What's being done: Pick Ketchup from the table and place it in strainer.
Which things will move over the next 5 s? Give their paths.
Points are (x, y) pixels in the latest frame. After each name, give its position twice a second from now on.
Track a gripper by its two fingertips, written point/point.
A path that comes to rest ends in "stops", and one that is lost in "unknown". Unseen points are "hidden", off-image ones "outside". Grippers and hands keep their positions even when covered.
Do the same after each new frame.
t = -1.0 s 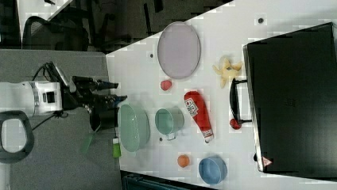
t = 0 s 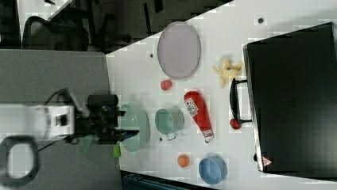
red ketchup bottle: (199, 114) (199, 114) (199, 114) (199, 114) (197, 114) (187, 114) (177, 115) (143, 118) (114, 122) (126, 126) (132, 127)
black robot gripper: (125, 113)/(138, 132) (157, 113)/(165, 121) (180, 112)/(185, 114) (191, 111)/(196, 113) (199, 110)/(204, 112) (188, 110)/(194, 112) (177, 111)/(183, 112) (143, 116)/(148, 117) (113, 121)/(119, 122) (125, 126)/(129, 127) (129, 128)/(134, 130)

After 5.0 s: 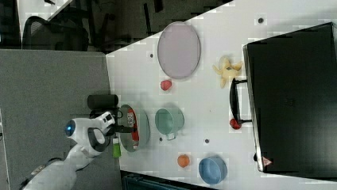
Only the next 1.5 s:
black robot gripper: (129, 128)/(134, 130) (92, 128)/(101, 133) (77, 119)/(89, 130) (96, 98)/(110, 118)

